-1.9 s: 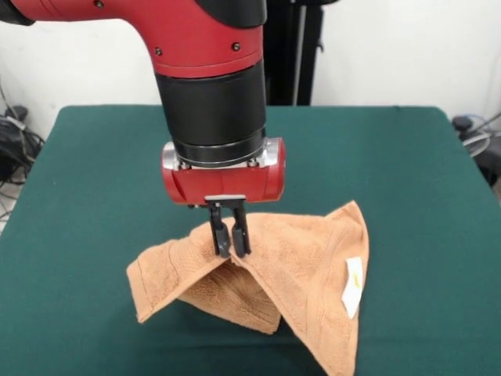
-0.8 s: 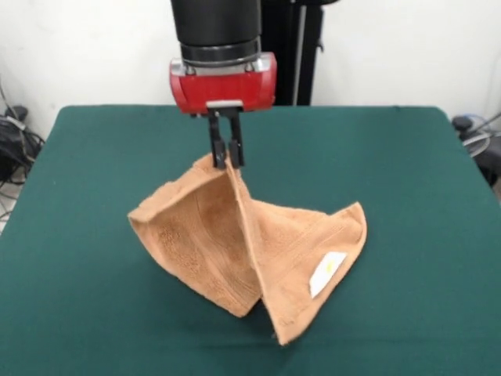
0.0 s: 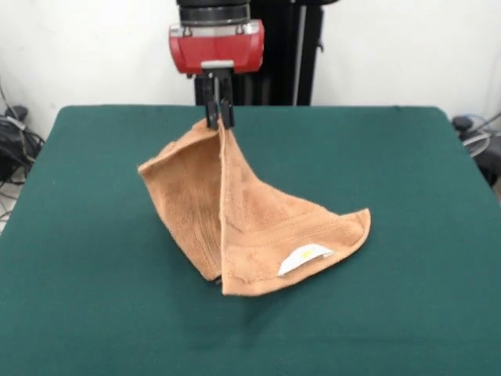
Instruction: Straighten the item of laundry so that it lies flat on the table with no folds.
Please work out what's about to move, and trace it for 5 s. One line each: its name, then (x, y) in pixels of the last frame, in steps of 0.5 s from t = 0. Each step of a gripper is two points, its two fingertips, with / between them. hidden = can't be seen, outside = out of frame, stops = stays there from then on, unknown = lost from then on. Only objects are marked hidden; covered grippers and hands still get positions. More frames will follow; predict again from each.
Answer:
orange towel: (239, 218) (243, 197) (225, 153) (220, 116) (227, 135) (215, 199) (211, 218) (202, 226) (198, 231) stops
gripper: (225, 125)/(225, 125) (223, 97)/(223, 97) (220, 36)/(220, 36) outside (221, 5)/(221, 5) (229, 127)/(229, 127) (237, 176)/(237, 176) (251, 194)/(217, 197) (261, 191)/(227, 194) (282, 132)/(245, 134) (280, 132)/(242, 134)

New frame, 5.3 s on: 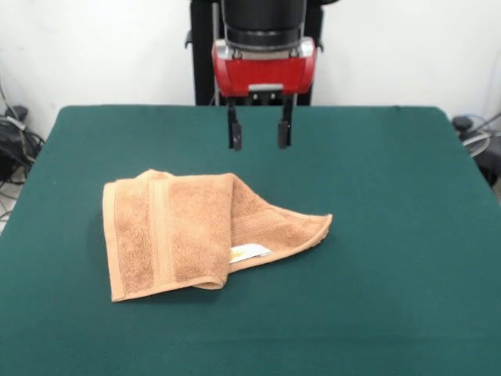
gripper: (280, 146)/(246, 148) (286, 155)/(254, 158) (287, 148)/(254, 150) (284, 151)/(251, 152) (288, 170)/(258, 171) (293, 177)/(265, 178) (301, 168)/(272, 169) (322, 173)/(292, 173) (331, 196)/(302, 197) (330, 208)/(303, 210) (330, 217)/(303, 219)

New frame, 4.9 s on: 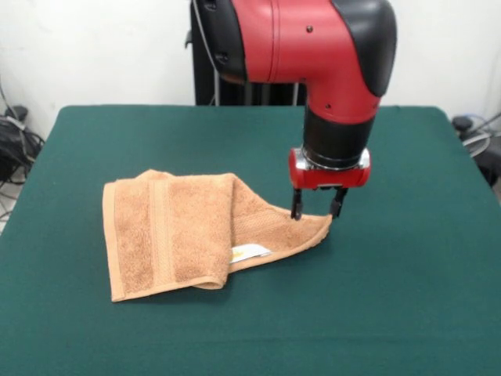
orange towel: (197, 232) (197, 232) (198, 232) (198, 233) (198, 233) (217, 226) (270, 207) (327, 169) (363, 130) (373, 130) (357, 140)
gripper: (329, 216)/(302, 218) (330, 219)/(303, 221) (331, 230)/(305, 232) (317, 234)/(311, 234) (313, 233)/(313, 233) (331, 194)/(331, 194) (369, 152)/(369, 152) (408, 80)/(408, 80) (430, 12)/(430, 12) outside (408, 6)/(386, 5)

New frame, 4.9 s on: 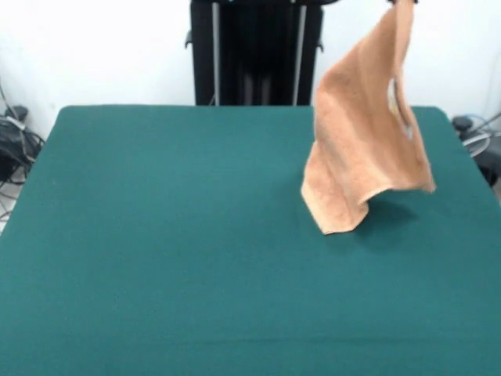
orange towel: (363, 132) (333, 172) (312, 181) (300, 186) stops
gripper: (405, 5)/(396, 5) (410, 9)/(375, 7) (421, 18)/(385, 17) (411, 75)/(375, 73) (410, 113)/(376, 110) (345, 125)/(312, 120) (332, 114)/(299, 109) (339, 118)/(307, 113) (335, 123)/(304, 118) (334, 136)/(304, 132) (352, 143)/(321, 139)

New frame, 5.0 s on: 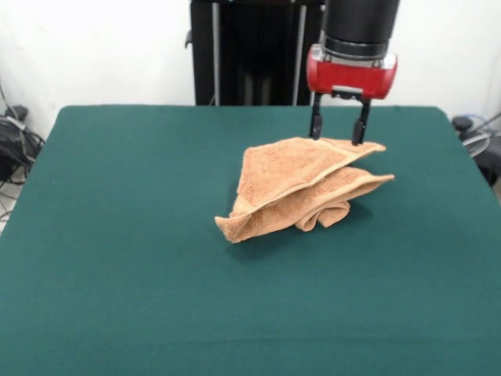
gripper: (352, 143)/(321, 139) (345, 153)/(314, 149) (311, 176)/(284, 170) (307, 182)/(280, 177) (305, 186)/(282, 182) (293, 189)/(293, 189) (309, 192)/(283, 187) (316, 191)/(288, 187) (325, 193)/(297, 189) (324, 197)/(296, 194) (316, 197)/(304, 195)

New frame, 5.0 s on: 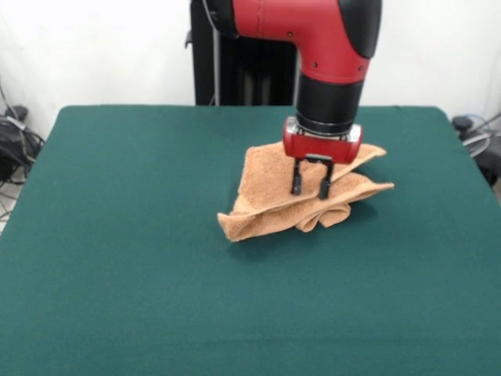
orange towel: (301, 188) (301, 188) (303, 190) (302, 193) (297, 186) (289, 178) (291, 182) (291, 162) (289, 137) (275, 135) (243, 211)
gripper: (316, 197)/(304, 195) (314, 196)/(314, 196) (328, 184)/(328, 184) (316, 166)/(316, 166) (274, 117)/(274, 117) (244, 106)/(244, 106) (273, 119)/(273, 119) (270, 77)/(270, 77) (266, 30)/(266, 30) (258, 16)/(258, 16) outside

